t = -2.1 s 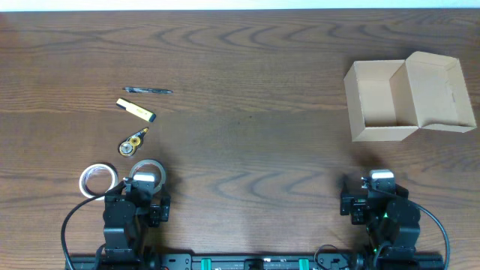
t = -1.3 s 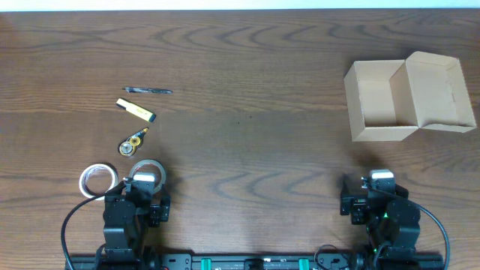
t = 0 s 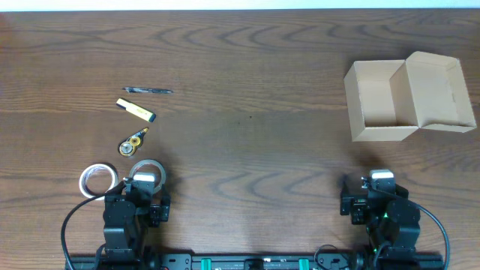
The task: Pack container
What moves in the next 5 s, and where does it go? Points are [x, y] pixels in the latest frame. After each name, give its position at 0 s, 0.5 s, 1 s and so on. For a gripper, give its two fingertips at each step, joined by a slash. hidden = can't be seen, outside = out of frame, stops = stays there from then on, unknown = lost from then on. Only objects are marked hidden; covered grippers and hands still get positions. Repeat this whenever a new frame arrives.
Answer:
open cardboard box: [409, 97] [409, 97] [409, 97] [405, 95] [380, 84] [355, 73] [284, 79] [256, 90] [249, 95] stops
robot's right gripper: [345, 183]/[385, 181] [356, 158]/[401, 154] [359, 96]/[402, 92] [345, 93]/[381, 90] [351, 96]/[362, 95] [325, 91]/[325, 91] [253, 120]/[253, 120] [246, 136]/[246, 136] [245, 151]/[244, 141] [244, 159]/[244, 126] [263, 154]/[272, 111]

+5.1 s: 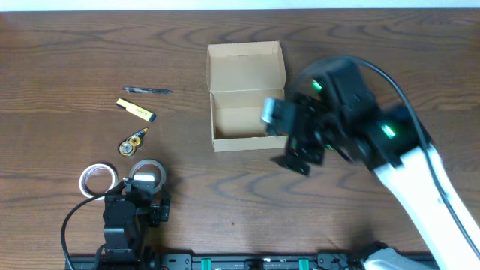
robot's left gripper: [124, 182]/[162, 186] [124, 182]/[162, 186] [124, 182]/[162, 186] [124, 182]/[162, 186] [124, 182]/[162, 186] [117, 173]/[156, 168] [86, 148]/[124, 126] [57, 214]/[65, 171] [84, 236]/[79, 198] [90, 214]/[81, 181] [97, 208]/[94, 193]
robot's right gripper: [273, 161]/[284, 117] [316, 207]/[348, 169] [337, 196]/[376, 171] [333, 189]/[370, 172] [333, 203]/[368, 185] stops

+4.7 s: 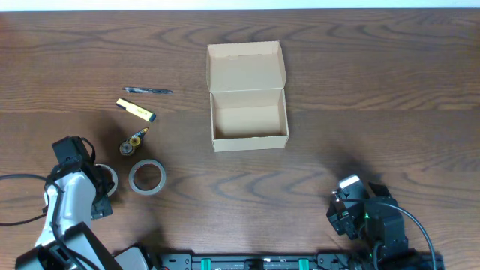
white tape roll: [98, 181] [92, 175] [86, 158] [126, 115] [201, 84] [239, 90] [245, 108] [244, 116] [244, 121] stops
robot's left gripper: [94, 213]/[89, 185] [95, 200]/[95, 199] [79, 177]/[79, 176] [115, 86]/[115, 86] [205, 64]/[206, 63] [231, 95]/[232, 95] [234, 113]/[234, 112] [231, 117]/[238, 115] [225, 104]/[237, 99] [143, 150]/[155, 131] [156, 202]/[155, 182]

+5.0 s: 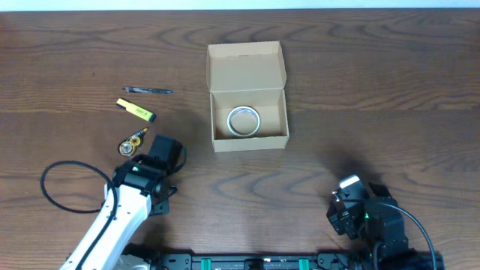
clear tape roll: hidden hidden hidden hidden hidden [205, 66] [227, 82] [263, 110] [263, 115] [264, 121] [264, 121]
robot's left gripper: [156, 202]/[155, 182] [159, 203]/[157, 185] [154, 199]/[150, 184] [155, 196]/[153, 190] [155, 188]/[155, 187] [169, 94]/[169, 93] [238, 94]/[239, 94] [253, 115]/[254, 114] [252, 121]/[253, 121] [249, 118]/[256, 114] [176, 88]/[186, 77]

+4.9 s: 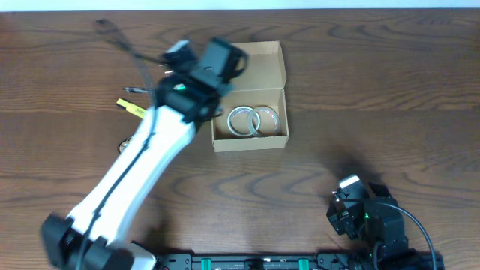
yellow correction tape dispenser: [133, 143] hidden hidden [133, 143] [133, 143] [133, 143] [133, 143] [133, 143] [132, 140] [130, 134] [127, 122]
robot's left gripper: [200, 83]/[211, 74] [130, 145]/[129, 132] [129, 169]/[113, 136] [127, 164]/[109, 134] [133, 159]/[115, 132] [131, 159]/[114, 137] [134, 159]/[119, 140] [132, 155]/[123, 144] [131, 153]/[123, 142] [131, 146]/[122, 135] [128, 138]/[119, 127]

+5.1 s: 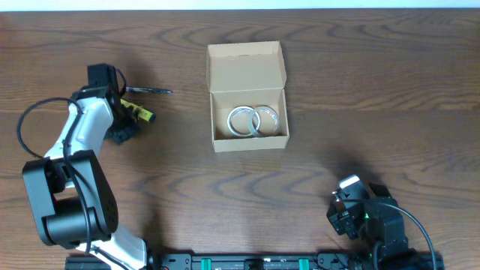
yellow correction tape dispenser: [127, 119] [137, 89] [170, 71] [219, 75] [250, 100] [257, 117] [259, 121] stops
robot's left gripper: [127, 132]/[118, 120] [133, 101]/[126, 87] [163, 77]/[162, 61] [211, 77]/[215, 61] [242, 107]/[249, 93] [245, 118]/[253, 104] [244, 119]/[254, 101] [154, 92]/[161, 64] [115, 117]/[118, 93] [132, 124]/[134, 104] [135, 123]/[139, 104]

